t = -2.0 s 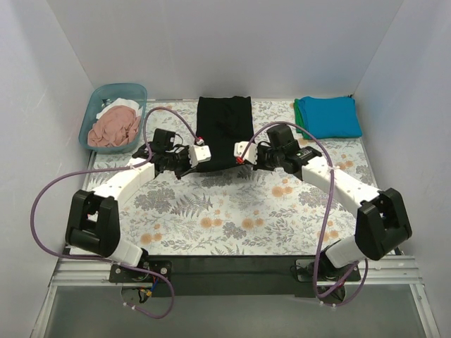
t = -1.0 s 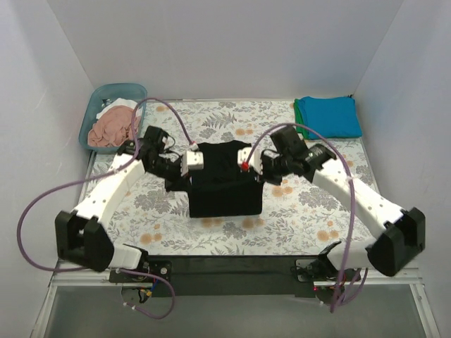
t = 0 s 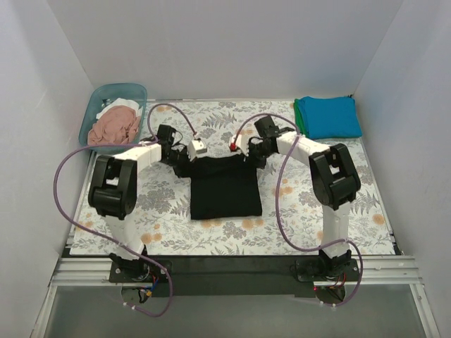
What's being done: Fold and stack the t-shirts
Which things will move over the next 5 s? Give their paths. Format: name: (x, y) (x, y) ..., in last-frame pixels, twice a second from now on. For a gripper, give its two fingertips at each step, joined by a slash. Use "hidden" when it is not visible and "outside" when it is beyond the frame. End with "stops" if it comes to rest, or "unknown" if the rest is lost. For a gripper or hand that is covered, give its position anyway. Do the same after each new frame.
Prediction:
black t-shirt: (225, 188) (225, 216) (225, 216) (225, 216) (225, 215) (223, 209) (222, 208) (223, 217) (223, 221) (224, 220) (225, 217)
robot's left gripper: (195, 175)/(195, 176) (194, 194)/(196, 201) (220, 186)/(222, 195) (225, 192)/(225, 198) (226, 197)/(226, 198) (228, 183)/(228, 184) (227, 183)/(227, 184) (227, 206)/(226, 207) (228, 201)/(228, 202) (229, 194)/(229, 195) (233, 183)/(233, 184)
robot's right gripper: (248, 168)/(248, 168) (251, 191)/(252, 187) (233, 174)/(233, 174) (226, 188)/(226, 188) (226, 191)/(226, 191) (226, 191)/(226, 191) (226, 189)/(227, 189) (227, 182)/(228, 181) (225, 204)/(225, 204) stops

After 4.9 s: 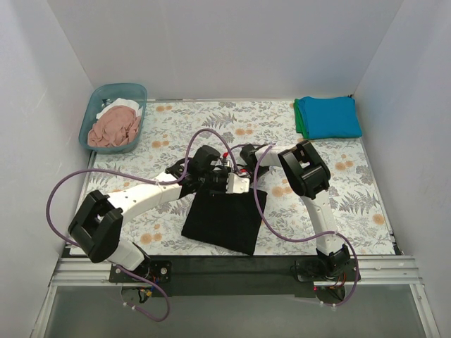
robot's left gripper: (234, 186)/(233, 187) (234, 177)/(234, 178) (235, 175)/(235, 177) (233, 183)/(233, 185) (236, 182)/(236, 184) (238, 172)/(237, 188) (212, 182)/(219, 191) (206, 180)/(214, 184) (205, 170)/(211, 172) (206, 172)/(211, 174) (209, 173)/(213, 175)
robot's right gripper: (225, 207)/(225, 207) (225, 207)/(225, 207) (227, 206)/(227, 206) (228, 190)/(229, 189) (232, 191)/(232, 191) (239, 171)/(242, 167) (261, 182)/(266, 177) (262, 188)/(265, 180) (258, 194)/(260, 185) (259, 193)/(259, 193) (265, 197)/(265, 197)

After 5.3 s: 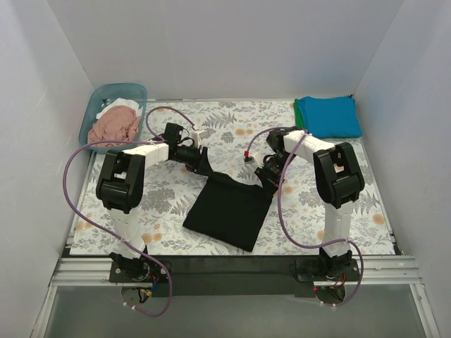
black t-shirt: (229, 212) (231, 210) (235, 198) (241, 187) (241, 186) (240, 183) stops
robot's left gripper: (210, 173)/(215, 175) (215, 171)/(215, 171) (210, 166)/(211, 166) (202, 146)/(210, 146) (230, 168)/(234, 166) (214, 161)/(217, 156) (226, 196)/(231, 190) (231, 196)/(235, 194) (220, 206)/(224, 202) (243, 172)/(248, 177) (264, 203)/(266, 209)
robot's right gripper: (266, 200)/(266, 200) (268, 198)/(268, 198) (268, 179)/(268, 179) (263, 154)/(275, 145) (244, 167)/(247, 168) (247, 152)/(253, 153) (244, 198)/(248, 203) (247, 197)/(250, 197) (256, 205)/(258, 208) (281, 176)/(290, 175) (293, 182)/(305, 188)

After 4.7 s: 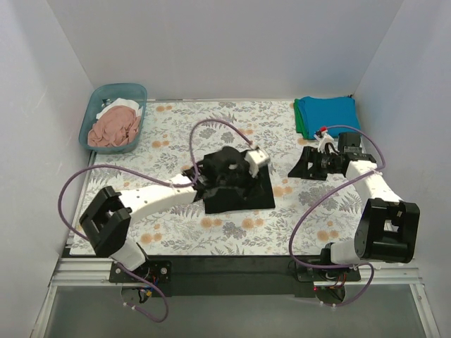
black t-shirt: (238, 182) (238, 182) (238, 182) (238, 181) (239, 180) (240, 180) (240, 181) (256, 149) (271, 128) (284, 120) (295, 109)
robot's left gripper: (259, 184)/(263, 190) (266, 201)/(268, 208) (267, 209)/(267, 210) (264, 196)/(264, 197) (266, 196)/(267, 197) (268, 195)/(269, 195) (268, 193)/(268, 195) (237, 161)/(249, 173) (220, 171)/(234, 183) (217, 173)/(233, 185) (215, 173)/(232, 186)
robot's right gripper: (289, 174)/(301, 176) (295, 180)/(306, 187) (291, 183)/(302, 192) (280, 184)/(288, 193) (264, 179)/(272, 191) (257, 173)/(262, 181) (255, 170)/(255, 170) (264, 132)/(264, 132) (285, 108)/(285, 108) (294, 102)/(294, 102) (302, 89)/(302, 89)

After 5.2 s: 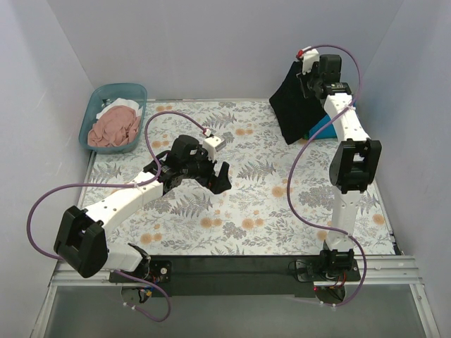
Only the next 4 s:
black t-shirt: (298, 105) (303, 99) (309, 98) (317, 101) (323, 107) (327, 113) (331, 116) stops
robot's left gripper: (215, 173)/(232, 186) (215, 174)/(231, 187) (215, 173)/(232, 187) (215, 173)/(232, 187) (215, 176)/(231, 189) (214, 176)/(231, 189) (208, 170)/(226, 180) (166, 152)/(183, 150) (155, 177)/(173, 173)
robot's right gripper: (303, 87)/(303, 87) (308, 82)/(308, 82) (314, 79)/(314, 79) (323, 82)/(323, 82) (333, 86)/(333, 86) (339, 91)/(350, 86) (342, 91)/(364, 80) (326, 90)/(349, 79) (301, 179)/(319, 175)

